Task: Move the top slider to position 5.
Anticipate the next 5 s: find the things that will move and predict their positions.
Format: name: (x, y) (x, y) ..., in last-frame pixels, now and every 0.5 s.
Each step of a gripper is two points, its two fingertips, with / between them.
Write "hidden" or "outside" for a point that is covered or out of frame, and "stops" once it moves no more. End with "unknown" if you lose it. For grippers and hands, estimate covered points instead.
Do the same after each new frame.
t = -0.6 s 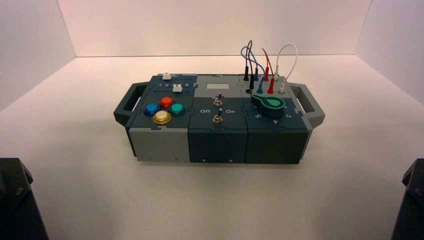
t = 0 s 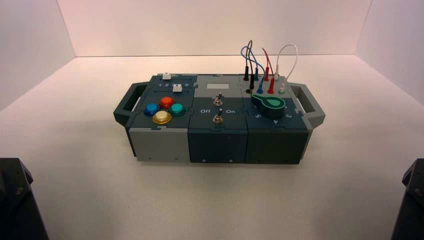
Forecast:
white slider knob: (167, 76) (167, 76) (167, 76) (167, 76) (167, 76) (167, 76) (167, 76) (167, 76) (168, 76) (174, 76) (179, 76)
robot's left gripper: outside outside (87, 10)/(95, 10) (110, 23)/(111, 23) (129, 43)/(129, 43) (148, 60)/(148, 60) (153, 64)/(153, 64) (156, 66)/(156, 66) (161, 72)/(162, 72) (167, 72)/(167, 72) (173, 71)/(173, 71)
robot's right gripper: outside outside outside outside (260, 6)/(260, 6) (236, 22)/(236, 22) (232, 23)/(232, 23) (230, 17)/(230, 17) (227, 30)/(227, 30) (229, 35)/(229, 35) (230, 37)/(230, 37)

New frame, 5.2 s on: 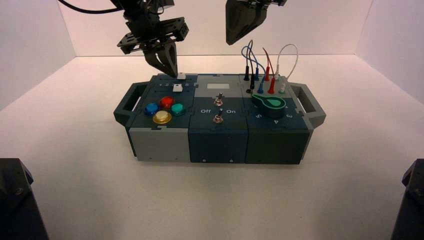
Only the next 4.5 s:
robot's left gripper: (175, 70)/(175, 70) (178, 71)/(178, 71) (182, 73)/(182, 73) (186, 74)/(187, 74) (188, 74)/(188, 74) (188, 75)/(188, 75) (180, 63)/(180, 63) (175, 67)/(175, 67) (185, 70)/(185, 70) (183, 69)/(183, 69)

